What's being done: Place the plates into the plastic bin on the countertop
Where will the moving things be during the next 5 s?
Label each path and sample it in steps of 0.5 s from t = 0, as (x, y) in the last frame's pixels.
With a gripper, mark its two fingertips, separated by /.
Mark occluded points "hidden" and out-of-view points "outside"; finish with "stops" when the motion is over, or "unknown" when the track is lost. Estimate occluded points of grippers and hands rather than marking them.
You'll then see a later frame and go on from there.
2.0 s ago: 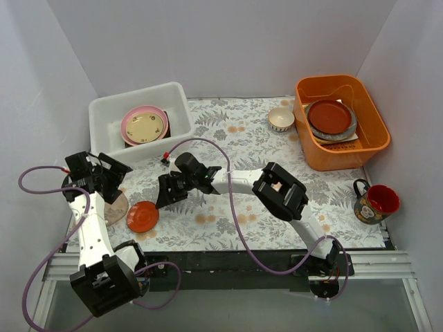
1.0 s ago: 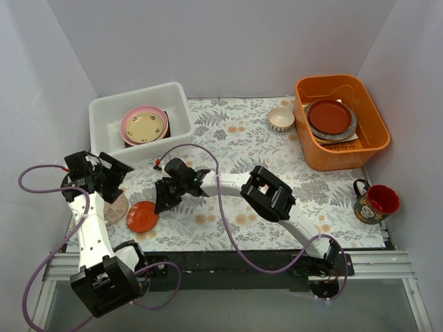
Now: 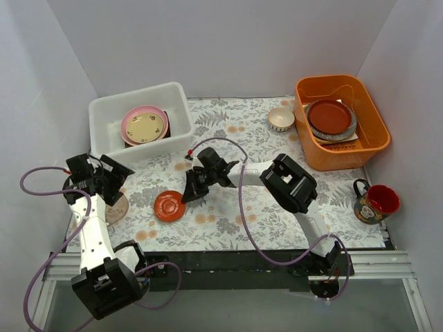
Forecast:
small red saucer: (170, 206) (183, 201) (190, 199) (190, 199) (192, 201) (185, 184) (179, 147) (173, 132) (167, 118) (167, 123) (170, 127)
robot's left gripper: (122, 193)/(133, 172) (132, 191)/(143, 172) (157, 204)/(164, 189) (167, 206)/(175, 193) (164, 205)/(172, 191) (158, 196)/(167, 182) (146, 185)/(157, 170) (143, 186)/(156, 172) (144, 189)/(156, 175) (151, 159)/(163, 145) (159, 143)/(166, 133)
robot's right gripper: (183, 202)/(183, 202) (197, 197)/(197, 197) (203, 194)/(203, 194) (203, 195)/(203, 195) (204, 195)/(205, 195) (198, 177)/(198, 177) (192, 141)/(192, 141) (188, 125)/(188, 125) (181, 118)/(181, 118) (182, 124)/(182, 124) (184, 124)/(184, 124)

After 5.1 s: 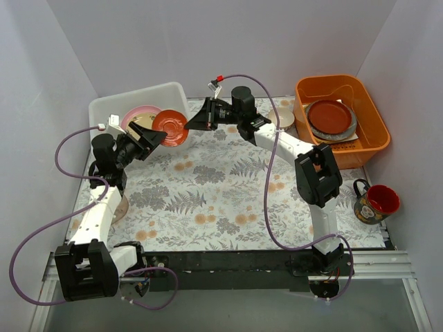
small red saucer: (170, 128) (170, 134) (169, 135) (152, 126) (145, 124) (145, 125) (144, 125) (142, 126) stops
robot's left gripper: (159, 142)/(166, 133) (163, 137)/(164, 136) (163, 138)/(164, 137) (144, 128)/(145, 126) (138, 124)/(139, 122) (138, 124)/(139, 122) (138, 127)/(139, 123) (132, 127)/(138, 113) (118, 122)/(128, 105) (108, 111)/(122, 93) (122, 143)/(134, 125)
robot's right gripper: (185, 126)/(185, 126) (184, 134)/(184, 134) (186, 134)/(193, 137) (209, 154)/(219, 154) (225, 183)/(236, 180) (231, 194)/(242, 190) (231, 196)/(243, 193) (231, 197)/(243, 194) (231, 198)/(243, 195) (232, 202)/(238, 208) (237, 178)/(251, 175)

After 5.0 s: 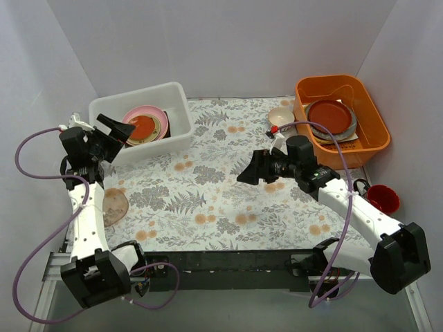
translucent pinkish glass plate: (111, 207) (111, 207) (111, 207) (111, 207) (111, 207) (111, 207) (111, 207) (109, 208) (104, 210) stops
robot's left gripper: (122, 143)/(134, 125) (124, 153)/(135, 134) (115, 187)/(127, 164) (114, 206)/(125, 182) (109, 211)/(121, 188) (121, 215)/(135, 196) (119, 212)/(135, 198) (111, 213)/(127, 203) (114, 209)/(128, 202) (122, 207)/(123, 206) (123, 208)/(124, 207)
robot's right gripper: (237, 178)/(251, 175) (248, 182)/(262, 180) (247, 184)/(261, 183) (247, 183)/(261, 182) (248, 182)/(262, 181) (247, 183)/(261, 182) (246, 184)/(260, 184) stops

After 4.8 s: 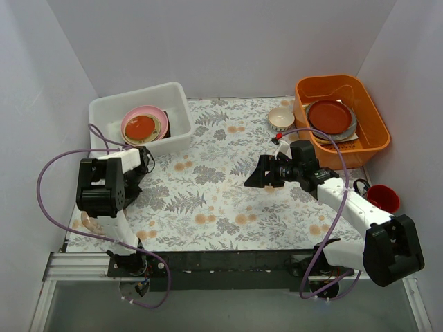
translucent pinkish glass plate: (100, 216) (112, 202) (113, 187) (113, 163) (117, 136) (131, 127) (136, 127) (139, 127) (141, 127) stops
robot's left gripper: (122, 208)/(123, 208) (125, 194)/(126, 193) (123, 176)/(124, 175) (120, 145)/(121, 144) (122, 122)/(123, 121) (133, 110)/(134, 108) (139, 113)/(140, 112) (143, 112)/(144, 111) (151, 111)/(152, 110) (160, 117)/(163, 114) (162, 121)/(166, 117)

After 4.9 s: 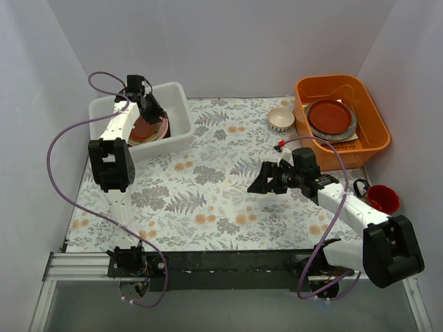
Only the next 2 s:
robot's left gripper: (162, 120)/(166, 117) (161, 101)/(177, 90) (160, 110)/(175, 104) (159, 145)/(176, 142) (141, 168)/(163, 158)
robot's right gripper: (248, 189)/(261, 189) (249, 191)/(263, 191) (252, 188)/(267, 187) (256, 185)/(270, 183) (280, 175)/(302, 174)

